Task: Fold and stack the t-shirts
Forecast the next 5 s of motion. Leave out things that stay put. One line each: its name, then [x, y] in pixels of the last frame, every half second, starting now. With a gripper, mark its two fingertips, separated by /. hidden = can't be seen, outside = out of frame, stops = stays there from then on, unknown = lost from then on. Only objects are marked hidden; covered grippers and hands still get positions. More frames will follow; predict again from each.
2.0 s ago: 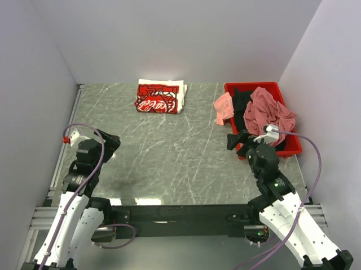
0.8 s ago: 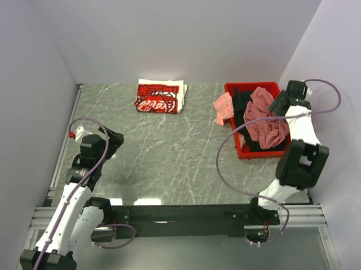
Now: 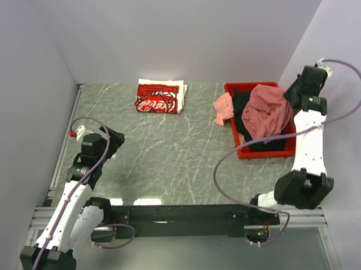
dusty pink t-shirt: [267, 113] [224, 91] [172, 127] [173, 158] [173, 158] [173, 158] [173, 158] [173, 157] [173, 157] [173, 156] [177, 148]
robot's left gripper: [110, 148]/[122, 135] [108, 143]/[120, 129] [103, 145]/[114, 131] [114, 160]/[126, 146] [130, 172]/[141, 161] [144, 176]/[148, 172] [145, 168]/[145, 168] [144, 166]/[144, 166] [142, 165]/[142, 165] [136, 159]/[136, 159] [121, 130]/[121, 130]
robot's right gripper: [290, 95]/[290, 95] [239, 50]/[239, 50] [183, 81]/[183, 81] [202, 134]/[204, 134] [200, 128]/[211, 130] [202, 129]/[213, 130] [195, 147]/[207, 146] [170, 165]/[182, 162] [181, 166]/[184, 165] [196, 155]/[196, 155] [221, 126]/[221, 126]

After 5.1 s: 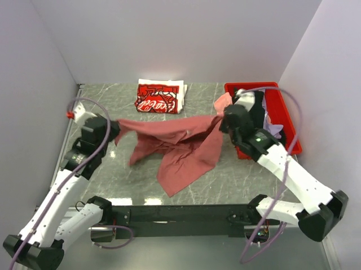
dusty pink t-shirt: [178, 147] [170, 131] [164, 119] [160, 142] [159, 161] [159, 168] [159, 168] [164, 163] [175, 155] [178, 153] [174, 152]
robot's left gripper: [117, 122]/[117, 122] [71, 87]/[71, 87] [27, 82]/[27, 82] [34, 79]/[34, 79] [95, 137]/[110, 124] [105, 130]/[119, 116] [116, 135]/[130, 123] [116, 140]/[130, 128] [123, 148]/[136, 137] [129, 141]/[144, 132] [135, 138]/[149, 130]
robot's right gripper: [225, 119]/[225, 119] [255, 78]/[255, 78] [272, 72]/[272, 72] [251, 58]/[251, 58] [182, 105]/[193, 103] [180, 128]/[194, 126] [175, 180]/[188, 175] [182, 161]/[196, 160] [195, 135]/[208, 136] [195, 143]/[210, 143] [198, 168]/[213, 169]

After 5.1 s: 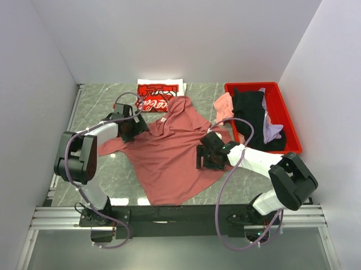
dusty pink t-shirt: [173, 152] [183, 154] [187, 148] [187, 146] [187, 146] [187, 146] [187, 146] [186, 147] [185, 148] [183, 147] [179, 146]
robot's left gripper: [135, 139]/[149, 131] [152, 159]/[167, 152] [156, 156]/[172, 148] [144, 162]/[161, 155] [146, 192]/[163, 191] [145, 197]/[153, 197] [152, 189]/[152, 189] [136, 156]/[136, 156] [121, 158]/[121, 158] stops
robot's right gripper: [198, 167]/[213, 168] [197, 140]/[210, 143] [195, 125]/[208, 126] [206, 162]/[221, 163] [209, 172]/[223, 174] [208, 173]/[223, 175] [209, 173]/[223, 176] [211, 173]/[225, 176] [219, 174]/[219, 174] [218, 164]/[218, 164] [167, 157]/[175, 154]

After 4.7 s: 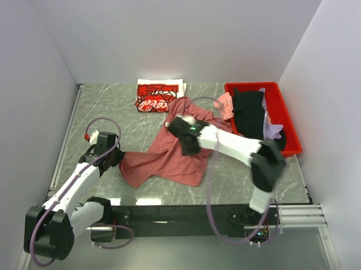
dusty pink t-shirt: [179, 146] [179, 146] [179, 146] [179, 146] [179, 146] [179, 146] [179, 145] [177, 135] [173, 130] [168, 130] [158, 156]
robot's left gripper: [123, 156]/[123, 156] [123, 156]/[123, 156] [123, 157]/[123, 157] [123, 157]/[123, 157] [123, 157]/[123, 157] [123, 157]/[123, 157] [123, 154]/[123, 154] [121, 137]/[121, 137] [89, 82]/[89, 82] [3, 59]/[3, 59] outside
robot's right gripper: [187, 154]/[192, 153] [179, 155]/[189, 153] [182, 166]/[190, 166] [183, 169]/[190, 169] [183, 169]/[188, 169] [185, 168]/[185, 168] [193, 158]/[193, 158] [220, 137]/[220, 137] [267, 85]/[267, 85] [316, 64]/[316, 64] [320, 84]/[320, 84]

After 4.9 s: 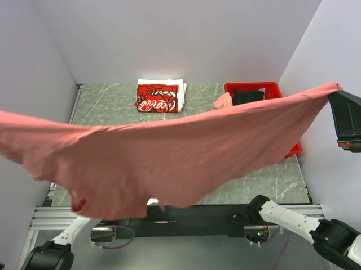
dusty pink t-shirt: [157, 156] [160, 159] [162, 161] [163, 159] [164, 159] [166, 161] [167, 163] [168, 166] [169, 167] stops
robot's left gripper: outside [1, 52]/[1, 52] [97, 85]/[97, 85] [106, 90]/[106, 90] [103, 97]/[103, 97] [100, 120]/[100, 120] [99, 135]/[99, 135] [97, 149]/[97, 149] [100, 157]/[100, 157] [103, 160]/[103, 160] [104, 164]/[104, 162]
robot's right gripper: [327, 82]/[327, 82] [251, 80]/[251, 80] [209, 103]/[209, 103] [206, 94]/[206, 94] [206, 97]/[206, 97] [210, 101]/[210, 101] [212, 101]/[212, 101] [213, 102]/[213, 102] [212, 102]/[212, 102] [215, 109]/[215, 109] [219, 121]/[226, 121]

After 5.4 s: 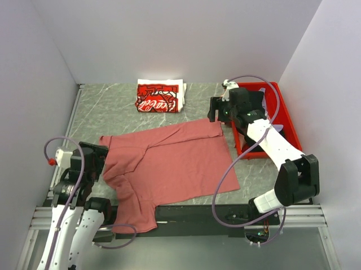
dusty pink t-shirt: [167, 169] [167, 169] [167, 169] [167, 169] [167, 169] [167, 169] [163, 165] [157, 156] [157, 152] stops
robot's left gripper: [99, 166]/[106, 147] [100, 149]/[109, 133] [96, 144]/[101, 137] [97, 141]/[101, 136] [99, 142]/[99, 142] [97, 142]/[97, 142] [97, 138]/[97, 138] [98, 118]/[99, 117] [80, 110]/[91, 98] [119, 129]/[134, 119] [125, 148]/[134, 142]
robot's right gripper: [208, 116]/[222, 114] [193, 121]/[207, 119] [194, 120]/[208, 119] [197, 122]/[210, 122] [196, 118]/[209, 118] [198, 124]/[210, 124] [200, 123]/[213, 125] [201, 119]/[213, 121] [202, 110]/[214, 112] [204, 121]/[218, 123] [206, 133]/[220, 135]

